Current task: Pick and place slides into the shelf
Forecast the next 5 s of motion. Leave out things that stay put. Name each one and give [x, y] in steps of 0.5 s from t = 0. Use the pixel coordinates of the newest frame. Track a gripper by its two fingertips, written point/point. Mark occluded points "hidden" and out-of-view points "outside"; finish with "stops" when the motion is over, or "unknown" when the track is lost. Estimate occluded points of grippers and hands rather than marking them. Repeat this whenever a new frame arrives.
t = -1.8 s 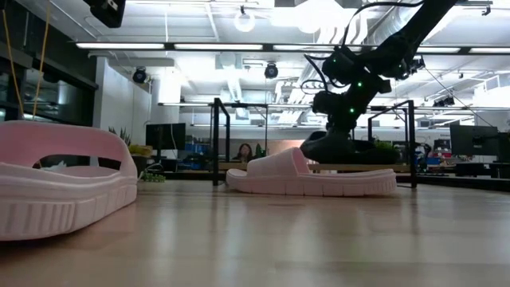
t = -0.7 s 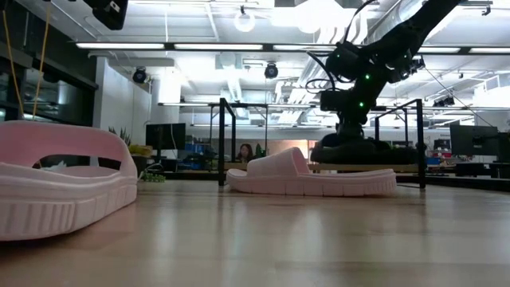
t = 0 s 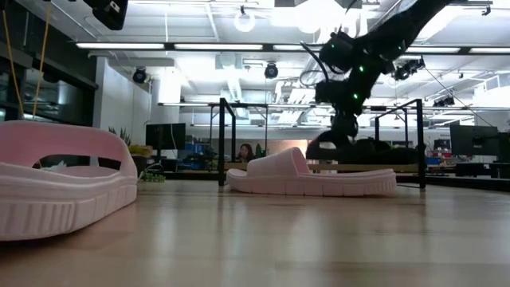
robot's right gripper: [332, 137]/[333, 130] [335, 128]/[336, 121] [338, 132]/[340, 126] [307, 126]/[309, 124] [306, 143]/[308, 140] [319, 147]/[322, 143] [300, 141]/[303, 138] [274, 124]/[277, 126] [265, 115]/[270, 121] [261, 104]/[268, 112] [265, 122]/[274, 130]

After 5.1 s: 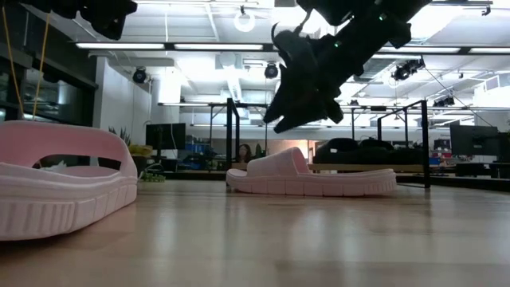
pink slide sandal: [309, 176] [309, 176] [309, 176] [305, 177] [302, 178] [300, 173] [291, 148] [282, 122] [272, 76] [267, 30] [268, 10]
robot's left gripper: outside outside [138, 2]/outside [138, 2]/outside [138, 2]/outside [138, 2]/outside [137, 6]/outside [137, 22]/[123, 18] [149, 58]/[133, 61] [139, 2]/[116, 2] outside
robot's right gripper: [265, 123]/[275, 131] [290, 144]/[301, 149] [291, 146]/[302, 151] [263, 161]/[274, 168] [263, 175]/[272, 179] [266, 177]/[267, 178] [265, 157]/[265, 157] [256, 106]/[256, 106] [253, 42]/[253, 42] outside outside

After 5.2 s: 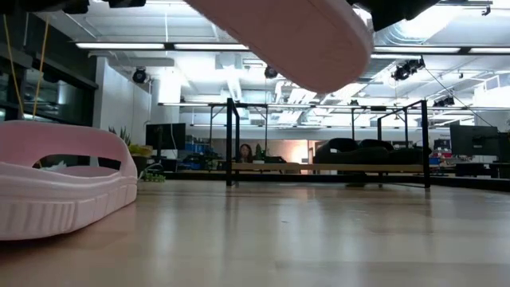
pink slide sandal: [269, 6] [256, 5] [243, 3] [230, 1] [218, 0] [209, 0] [204, 6] [196, 25] [191, 41] [190, 49] [185, 83]
robot's left gripper: outside outside outside outside outside outside outside outside outside outside [174, 34]/[170, 37]
robot's right gripper: outside outside outside outside outside outside outside outside outside/[215, 11] [229, 14]/[230, 27] outside

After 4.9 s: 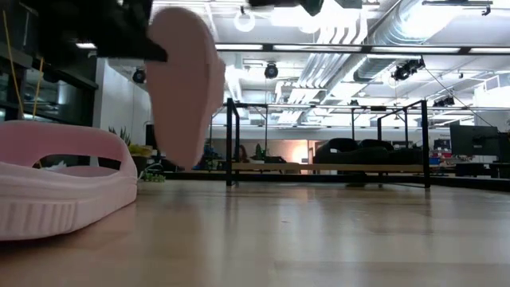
pink slide sandal: [185, 84] [188, 79] [191, 74] [203, 74] [213, 76] [212, 78] [212, 77] [209, 83] [240, 95] [260, 90] [278, 88]
robot's left gripper: [171, 32]/[167, 35] [173, 38]/[171, 41] [177, 28]/[174, 31] [196, 24]/[194, 26] [204, 32]/[201, 35] [202, 35]/[199, 39] [203, 35]/[199, 38] [203, 35]/[198, 40] [204, 31]/[197, 39] [192, 19]/[186, 21] [169, 11]/[162, 6]
robot's right gripper: [246, 4]/[249, 15] outside outside/[240, 5] outside [210, 10]/[220, 12] [211, 30]/[223, 28] [214, 31]/[218, 31] [218, 35]/[218, 36] [239, 52]/[240, 52] [257, 52]/[257, 52] [275, 56]/[275, 56]

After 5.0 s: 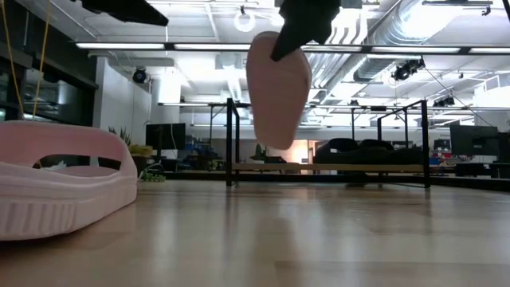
pink slide sandal: [278, 88] [286, 109] [295, 121] [296, 130] [297, 140] [303, 144] [308, 147] stops
robot's left gripper: [169, 11]/[162, 6] [161, 13]/[154, 8] [161, 12]/[154, 8] outside outside stops
robot's right gripper: [275, 56]/[275, 56] [286, 82]/[286, 82] [299, 101]/[299, 101] [296, 116]/[296, 116] [295, 135]/[295, 135] [303, 142]/[303, 142] [311, 147]/[311, 147] [313, 149]/[314, 147] [318, 152]/[318, 150] [320, 155]/[320, 150] [322, 158]/[322, 151]

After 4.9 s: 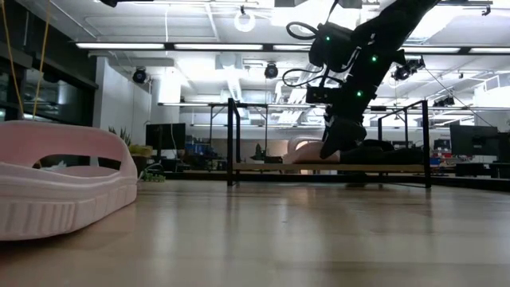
pink slide sandal: [56, 180] [56, 180] [56, 180] [56, 180] [56, 180] [56, 180] [56, 180] [56, 180] [56, 180] [55, 182] [48, 188]
robot's left gripper: outside outside outside outside outside [124, 31]/[109, 15] [117, 69]/[104, 53] [103, 96]/[92, 78] [86, 118]/[71, 97] [75, 145]/[58, 125] [72, 158]/[52, 134]
robot's right gripper: [322, 157]/[322, 151] [330, 161]/[329, 155] [323, 142]/[323, 137] [307, 118]/[307, 116] [289, 94]/[289, 95] [292, 80]/[292, 87] [300, 68]/[297, 78] [309, 58]/[304, 70] [311, 54]/[307, 67] [307, 51]/[303, 64] [314, 40]/[308, 55]

